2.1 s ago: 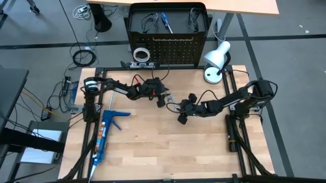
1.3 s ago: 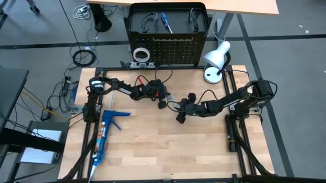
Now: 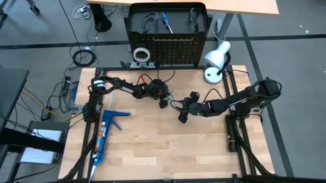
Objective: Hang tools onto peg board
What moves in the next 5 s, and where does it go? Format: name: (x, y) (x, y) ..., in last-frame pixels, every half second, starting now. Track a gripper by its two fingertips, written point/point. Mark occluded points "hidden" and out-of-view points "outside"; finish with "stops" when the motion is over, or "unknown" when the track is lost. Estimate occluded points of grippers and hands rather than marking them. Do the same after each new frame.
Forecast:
robot's left gripper: (170, 95)/(170, 95) (171, 90)/(171, 90) (172, 92)/(172, 92) (174, 91)/(174, 91) (174, 92)/(174, 92) (173, 89)/(173, 89) (173, 89)/(173, 89) (172, 91)/(172, 91) (171, 94)/(171, 94) (172, 93)/(172, 93) (175, 91)/(175, 91)

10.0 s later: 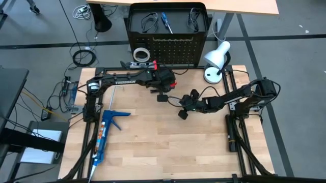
large silver wrench: (177, 101) (177, 101) (176, 101) (176, 101) (174, 102) (173, 102) (173, 100) (173, 101) hidden hidden (174, 118)
robot's left gripper: (168, 88)/(168, 88) (167, 99)/(167, 99) (167, 99)/(167, 100) (167, 101)/(167, 101) (168, 101)/(168, 101) (169, 103)/(169, 103) (160, 100)/(160, 100) (155, 102)/(155, 102) (155, 106)/(155, 106) (158, 114)/(158, 115) (166, 119)/(166, 120)
robot's right gripper: (179, 102)/(180, 102) (180, 107)/(183, 102) (182, 107)/(185, 102) (184, 111)/(185, 106) (178, 111)/(180, 107) (175, 106)/(177, 100) (173, 98)/(176, 93) (171, 102)/(173, 97) (172, 114)/(172, 109) (167, 122)/(167, 117) (180, 116)/(181, 111)

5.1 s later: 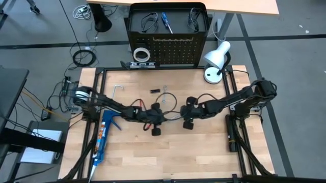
robot's right gripper: (183, 116)/(184, 111) (183, 116)/(184, 111) (183, 116)/(184, 111) (184, 117)/(185, 109) (181, 119)/(181, 111) (182, 119)/(182, 116) (181, 117)/(181, 117) (183, 119)/(183, 114) (184, 122)/(184, 114) (183, 122)/(183, 116) (183, 120)/(183, 117)

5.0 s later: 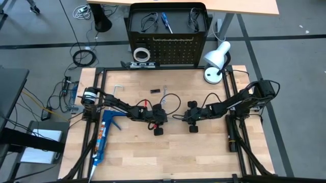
large silver wrench: hidden hidden hidden hidden (176, 90) (176, 86) (179, 81) (184, 83) (188, 85) (190, 81) (178, 77)
robot's left gripper: (166, 121)/(166, 121) (166, 121)/(166, 121) (169, 116)/(169, 116) (171, 113)/(171, 114) (159, 103)/(159, 103) (149, 89)/(150, 89) (155, 94)/(155, 94) stops
robot's right gripper: (183, 120)/(183, 117) (182, 119)/(182, 118) (182, 117)/(182, 116) (183, 108)/(184, 108) (183, 99)/(183, 98) (180, 94)/(180, 93) (181, 90)/(182, 89) (182, 91)/(182, 91) (189, 94)/(190, 94) (190, 90)/(191, 90) (179, 87)/(179, 87)

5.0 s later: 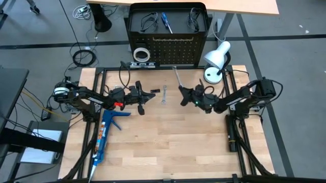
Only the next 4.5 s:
large silver wrench: (178, 77) (174, 76) (167, 75) (176, 71) (181, 69) (179, 68) (180, 66) (181, 66) (181, 67) (179, 63)
robot's right gripper: (179, 87)/(179, 87) (177, 87)/(177, 86) (168, 85)/(168, 85) (178, 80)/(178, 80) (180, 79)/(180, 79) (178, 78)/(178, 78) (180, 74)/(181, 74) (180, 75)/(181, 75) (180, 76)/(181, 76) (181, 80)/(183, 81)

